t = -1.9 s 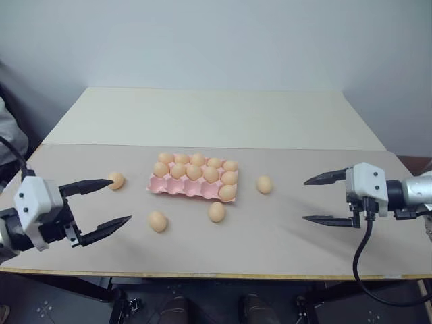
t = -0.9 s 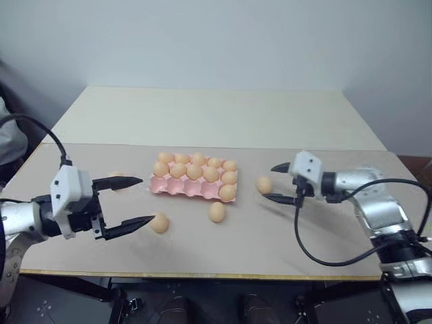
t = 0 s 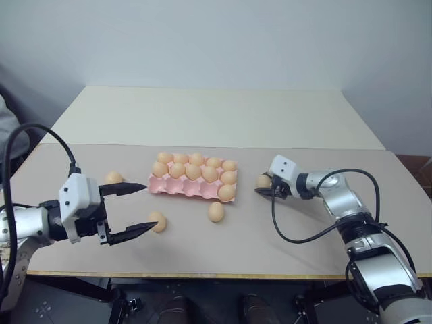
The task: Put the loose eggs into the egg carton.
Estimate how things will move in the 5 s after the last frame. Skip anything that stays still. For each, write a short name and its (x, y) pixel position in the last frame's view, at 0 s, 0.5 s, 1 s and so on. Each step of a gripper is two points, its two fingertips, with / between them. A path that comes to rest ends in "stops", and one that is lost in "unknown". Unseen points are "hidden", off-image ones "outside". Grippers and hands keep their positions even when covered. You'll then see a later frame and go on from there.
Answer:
brown egg: (264, 183) (246, 161) (222, 177) (208, 188) (209, 188) (209, 188) (209, 188) (209, 188) (209, 188) (209, 188) hidden
brown egg: (216, 212) (216, 212) (216, 212) (216, 212) (216, 212) (216, 212) (216, 212) (216, 212) (216, 212) (214, 211) (198, 197)
left gripper: (148, 187)/(159, 222) (121, 192)/(135, 224) (121, 190)/(136, 222) (125, 187)/(140, 221) (128, 190)/(139, 226) (127, 190)/(138, 226) (127, 194)/(137, 229) (125, 199)/(137, 233) (125, 199)/(137, 232) (125, 197)/(137, 231) (114, 202)/(128, 234)
right gripper: (261, 175)/(254, 190) (243, 151)/(237, 169) (221, 158)/(212, 181) (214, 162)/(203, 188) (259, 185)/(251, 215) (255, 198)/(246, 226) (237, 205)/(226, 231) (222, 207)/(210, 230) (216, 204)/(203, 224) (210, 201)/(201, 217) (195, 185)/(186, 204)

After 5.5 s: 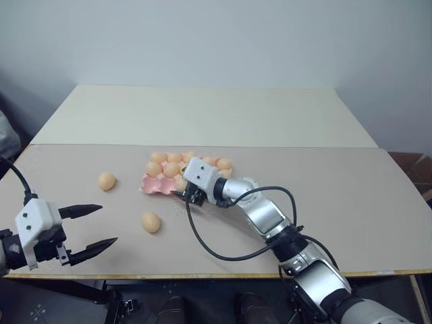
brown egg: (152, 222) (152, 222) (152, 222) (152, 221) (151, 218) (151, 216) (151, 187) (168, 182) (172, 184) stops
left gripper: (103, 207)/(118, 238) (100, 211)/(115, 243) (99, 210)/(116, 240) (113, 208)/(128, 233) (130, 208)/(142, 228) (147, 209)/(156, 223) (151, 180)/(161, 194) (166, 168)/(176, 186) (161, 165)/(175, 188) (109, 172)/(131, 194) (84, 162)/(112, 178)
right gripper: (181, 170)/(171, 192) (210, 172)/(200, 201) (244, 185)/(237, 217) (259, 189)/(251, 220) (262, 182)/(251, 212) (265, 176)/(252, 205) (266, 171)/(252, 200) (268, 173)/(252, 199) (267, 173)/(251, 200) (262, 179)/(251, 212) (257, 180)/(248, 214)

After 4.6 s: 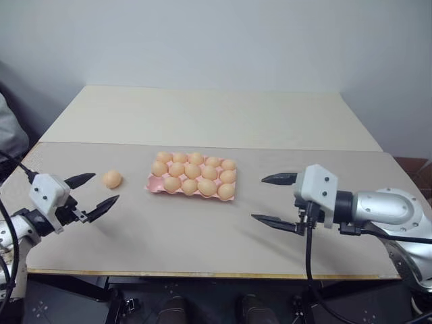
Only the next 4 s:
brown egg: (112, 179) (114, 178) (115, 178) (115, 178) (116, 176) (137, 166) (152, 172) (156, 181) (158, 181)
left gripper: (96, 174)/(120, 195) (81, 159)/(110, 174) (94, 161)/(120, 170) (113, 166)/(136, 173) (120, 167)/(131, 173) (144, 155)/(153, 163) (157, 156)/(166, 169) (139, 153)/(155, 175) (109, 171)/(126, 198)
right gripper: (261, 180)/(251, 215) (256, 180)/(247, 214) (259, 182)/(249, 215) (265, 186)/(254, 218) (267, 183)/(254, 215) (264, 182)/(249, 213) (265, 181)/(249, 211) (267, 181)/(252, 212) (273, 184)/(261, 215)

